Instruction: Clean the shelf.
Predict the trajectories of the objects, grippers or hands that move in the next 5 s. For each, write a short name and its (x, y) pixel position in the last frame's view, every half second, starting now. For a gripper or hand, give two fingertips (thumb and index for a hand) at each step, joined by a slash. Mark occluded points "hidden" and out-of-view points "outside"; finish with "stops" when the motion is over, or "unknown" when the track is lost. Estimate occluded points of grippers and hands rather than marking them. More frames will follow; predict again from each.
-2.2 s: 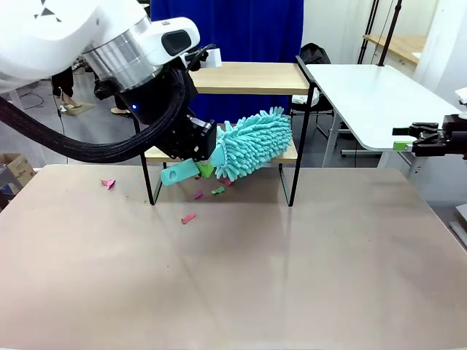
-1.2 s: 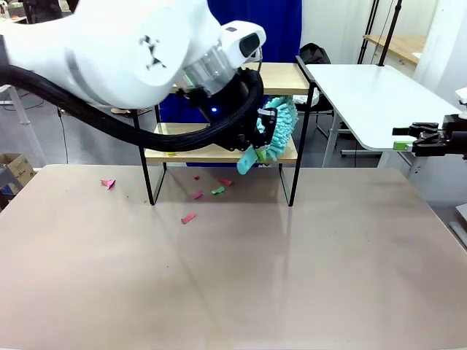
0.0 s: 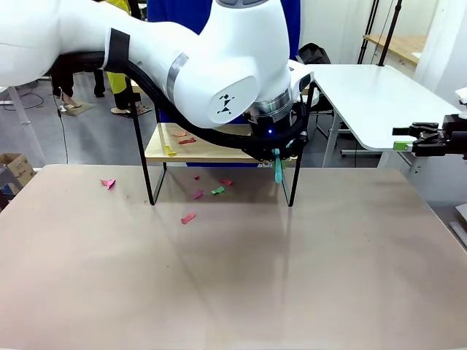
turquoise microfiber duster: (279, 142) (278, 143) (230, 146) (174, 149) (151, 150) (170, 138) (193, 139) (175, 158) (106, 195) (75, 207) (70, 208)
yellow paper scrap: (169, 151) (169, 151) (169, 151) hidden hidden (115, 199) (115, 199) (115, 199) hidden hidden hidden
peach paper scrap: (181, 134) (181, 134) (181, 134) hidden hidden (100, 207) (100, 207) (100, 207) hidden hidden hidden
red paper strip: (188, 141) (188, 141) hidden hidden hidden (138, 192) (138, 192) (138, 192) hidden (138, 192) (138, 192)
robot's left gripper: (284, 165)/(279, 165) (282, 167)/(277, 167) (240, 169)/(235, 169) (174, 177)/(169, 177) (146, 172)/(140, 171) (165, 163)/(160, 163) (186, 163)/(182, 163) (126, 188)/(123, 186) (21, 213)/(21, 209) outside outside

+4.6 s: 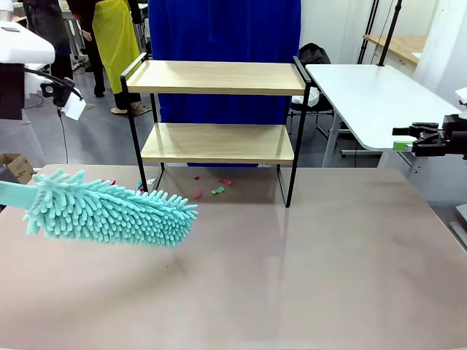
turquoise microfiber duster: (71, 208) (70, 207) (69, 207) (69, 207) (69, 207) (69, 207) (73, 207) (103, 208) (174, 215) (231, 220) (231, 218)
human hand: outside outside outside (215, 169)/(220, 174) (215, 169)/(220, 174) (215, 169)/(220, 174) (216, 169)/(220, 174) (221, 164)/(226, 169) (248, 140)/(254, 145) (270, 121)/(277, 126) outside
robot's left gripper: outside outside outside outside outside outside outside (17, 214)/(18, 210) (138, 247)/(135, 244) (199, 251)/(194, 250) (204, 249)/(199, 248)

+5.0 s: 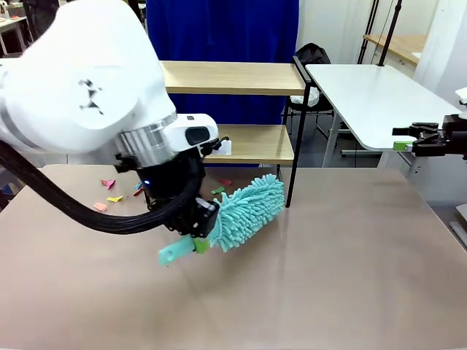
turquoise microfiber duster: (231, 218) (242, 211) (255, 199) (260, 205) (249, 206) (220, 206) (174, 204) (153, 196) (137, 212) (119, 234) (102, 256)
pink paper strip: hidden hidden (188, 218) (188, 218) (188, 218) hidden hidden hidden hidden hidden (135, 218)
magenta paper scrap: (198, 195) hidden (198, 195) hidden hidden hidden hidden hidden hidden hidden (144, 197)
coral paper scrap: (225, 182) hidden hidden hidden hidden hidden hidden hidden hidden hidden (155, 178)
robot's left gripper: (204, 249)/(199, 248) (232, 244)/(226, 243) (251, 229)/(246, 229) (258, 238)/(253, 238) (256, 239)/(251, 239) (221, 238)/(216, 238) (168, 236)/(163, 236) (137, 225)/(132, 225) (146, 223)/(141, 222) (129, 235)/(124, 233) (18, 269)/(18, 265)

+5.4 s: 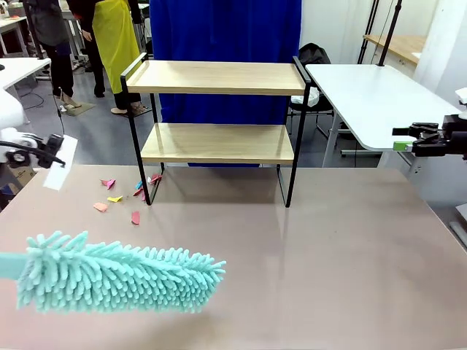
turquoise microfiber duster: (77, 272) (77, 273) (77, 273) (97, 261) (117, 249) (180, 222) (212, 201) (210, 204) stops
robot's left gripper: outside outside outside outside (11, 260)/(14, 254) (101, 238)/(103, 233) (133, 218)/(135, 213) (128, 223)/(130, 218) stops
robot's right gripper: (394, 133)/(396, 145) (394, 133)/(396, 145) (394, 133)/(396, 145) (394, 133)/(396, 145) (391, 109)/(401, 121) (375, 82)/(401, 89) (349, 86)/(374, 88) (347, 93)/(370, 98) (328, 134)/(343, 147) (325, 168)/(340, 186) (314, 170)/(328, 190)

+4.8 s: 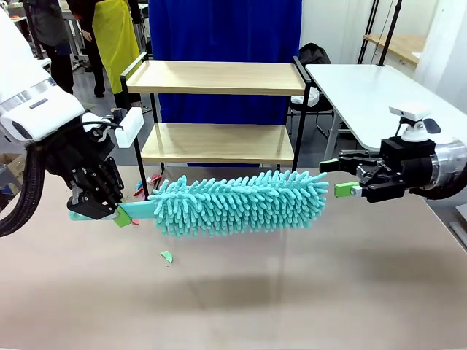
turquoise microfiber duster: (209, 204) (209, 204) (209, 204) (209, 204) (209, 203) (209, 203) (209, 204) (209, 205) (209, 205) (210, 183) (255, 89)
robot's left gripper: (128, 223)/(130, 218) (128, 223)/(130, 218) (128, 223)/(130, 218) (128, 223)/(130, 218) (128, 223)/(130, 218) (127, 223)/(129, 218) (122, 226)/(130, 210) (87, 192)/(103, 168) outside/(26, 133) outside/(19, 136) outside/(18, 136)
robot's right gripper: (321, 169)/(337, 189) (299, 174)/(314, 193) (282, 186)/(298, 205) (275, 196)/(281, 204) (275, 200)/(277, 202) (275, 199)/(277, 202) (275, 198)/(278, 202) (275, 199)/(278, 203) (275, 199)/(278, 203) (277, 193)/(279, 196) (308, 88)/(310, 91)

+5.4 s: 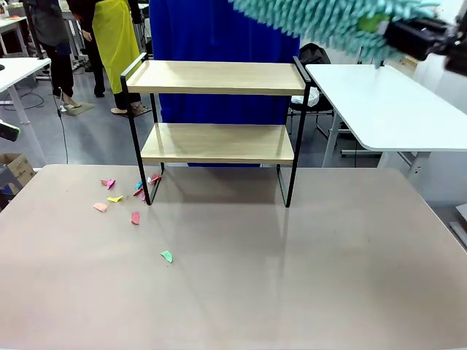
turquoise microfiber duster: (299, 0) (379, 17) (432, 64) (410, 112) (390, 122) (397, 122) (396, 122) (396, 122) stops
robot's right gripper: (369, 16)/(367, 18) (439, 25)/(434, 26) outside/(465, 72) (431, 120)/(427, 119) (411, 131)/(407, 130) (416, 132)/(411, 131) (415, 132)/(411, 131) (416, 132)/(411, 131) (415, 132)/(411, 131) (429, 134)/(405, 130) (451, 105)/(429, 97)

